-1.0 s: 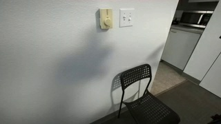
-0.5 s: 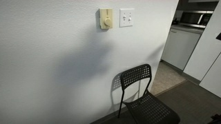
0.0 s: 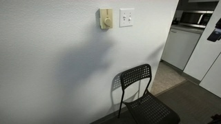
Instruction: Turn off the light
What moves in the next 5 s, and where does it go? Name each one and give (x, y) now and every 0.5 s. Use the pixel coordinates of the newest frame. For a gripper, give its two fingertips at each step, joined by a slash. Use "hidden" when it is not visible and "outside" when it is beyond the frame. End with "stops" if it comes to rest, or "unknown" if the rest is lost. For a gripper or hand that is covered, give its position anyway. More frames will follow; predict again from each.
gripper: (215, 39)/(211, 40) (205, 35)/(207, 39) (190, 32)/(193, 38) (183, 28)/(188, 35) (159, 19)/(165, 29) (143, 19)/(149, 28) (143, 17)/(148, 27) (136, 16)/(140, 27) (129, 13)/(133, 25) (125, 15)/(128, 26) (125, 16)/(128, 27)

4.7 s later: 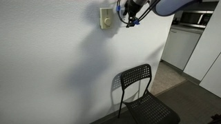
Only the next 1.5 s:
gripper: (124, 16)/(127, 27) (126, 17)/(129, 28) (126, 20)/(129, 30) (133, 23)/(134, 33)

